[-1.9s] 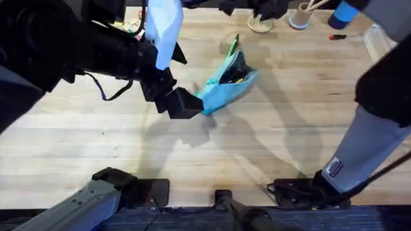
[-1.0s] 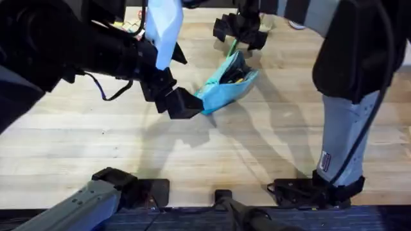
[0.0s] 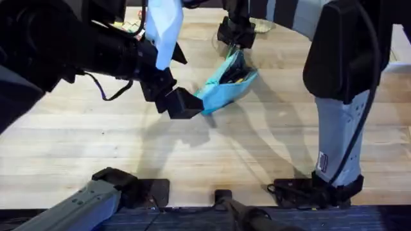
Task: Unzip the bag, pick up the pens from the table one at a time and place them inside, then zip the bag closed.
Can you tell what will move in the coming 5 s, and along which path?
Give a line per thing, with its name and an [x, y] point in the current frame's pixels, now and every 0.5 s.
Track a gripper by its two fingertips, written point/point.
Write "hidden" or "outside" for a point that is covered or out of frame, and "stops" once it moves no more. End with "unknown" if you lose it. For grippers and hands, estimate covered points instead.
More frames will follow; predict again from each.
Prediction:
green pen: [232, 49] [231, 47] [230, 46] [231, 35] [238, 18] [247, 8] [257, 14] [265, 44] [261, 60] [246, 65] [246, 73]
robot's right gripper: [230, 43]/[239, 46] [235, 45]/[236, 45] [233, 43]/[233, 43] [232, 29]/[232, 29] [237, 7]/[237, 7] outside outside [257, 55]/[257, 55] [252, 60]/[252, 60] [241, 65]/[241, 64] [241, 74]/[241, 73]

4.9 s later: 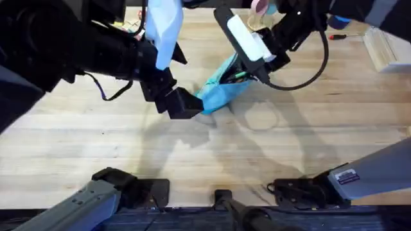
green pen: [247, 73] [242, 76] [237, 79] [232, 81] [230, 81] stops
robot's left gripper: [188, 63]/[203, 98] [188, 63]/[203, 98] [188, 63]/[203, 98] [186, 62]/[200, 97] [164, 57]/[178, 92] [155, 69]/[166, 104] [166, 78]/[175, 111] stops
robot's right gripper: [243, 74]/[243, 74] [225, 83]/[225, 83] [231, 96]/[212, 73] [230, 94]/[213, 67] [227, 85]/[224, 52] [223, 82]/[228, 51] [216, 79]/[228, 52] [206, 81]/[220, 54] [203, 83]/[220, 56] [196, 93]/[212, 64] [192, 99]/[204, 72]

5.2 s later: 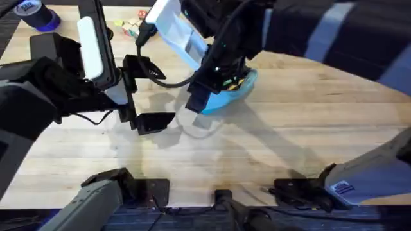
robot's left gripper: [166, 79]/[175, 112] [166, 79]/[175, 112] [166, 79]/[175, 112] [167, 78]/[176, 111] [170, 80]/[179, 110] [182, 77]/[189, 104] [193, 74]/[198, 98] [200, 77]/[204, 94] [202, 83]/[202, 83] stops
robot's right gripper: [192, 102]/[203, 76] [196, 98]/[200, 88] [197, 93]/[197, 93] [194, 83]/[194, 83] [195, 76]/[195, 76] [197, 70]/[197, 70] [197, 69]/[197, 69] [197, 69]/[197, 69] [201, 65]/[201, 65] [227, 55]/[227, 55] [252, 47]/[253, 47]

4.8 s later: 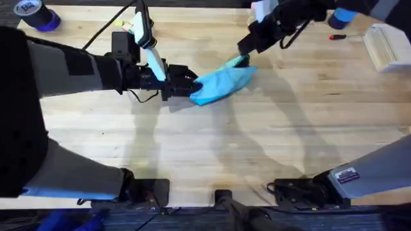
robot's left gripper: [202, 83]/[202, 83] [202, 84]/[202, 84] [202, 84]/[202, 84] [200, 77]/[204, 91] [197, 74]/[204, 95] [187, 47]/[201, 72] [203, 53]/[218, 78] [211, 53]/[226, 78] [211, 59]/[226, 83] stops
robot's right gripper: [242, 50]/[242, 50] [270, 45]/[270, 45] [248, 50]/[266, 47] [242, 45]/[257, 44] [246, 40]/[265, 35] [251, 39]/[273, 31] [252, 39]/[273, 31] [252, 39]/[273, 31] [252, 40]/[273, 31] [241, 47]/[255, 45] [235, 62]/[247, 62]

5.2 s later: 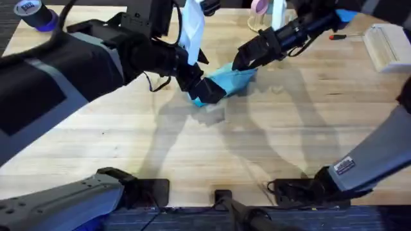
robot's right gripper: [233, 66]/[245, 67] [226, 66]/[235, 70] [229, 58]/[235, 67] [237, 42]/[241, 52] [239, 53]/[248, 58] [234, 66]/[246, 65] [227, 71]/[237, 74] [223, 62]/[229, 70] [229, 49]/[233, 57] [232, 52]/[239, 53] [238, 52]/[256, 48]

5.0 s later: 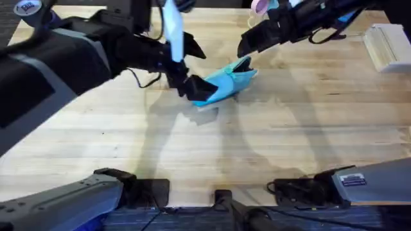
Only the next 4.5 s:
robot's left gripper: [207, 58]/[219, 85] [203, 61]/[213, 88] [207, 73]/[216, 97] [212, 67]/[220, 92] [214, 68]/[222, 88] [220, 76]/[220, 77] stops
robot's right gripper: [238, 52]/[257, 47] [230, 55]/[255, 42] [233, 54]/[258, 41] [232, 54]/[258, 40] [232, 52]/[258, 38] [234, 54]/[261, 41] [229, 65]/[251, 51] [220, 75]/[235, 67] [220, 72]/[232, 66] [226, 71]/[227, 71]

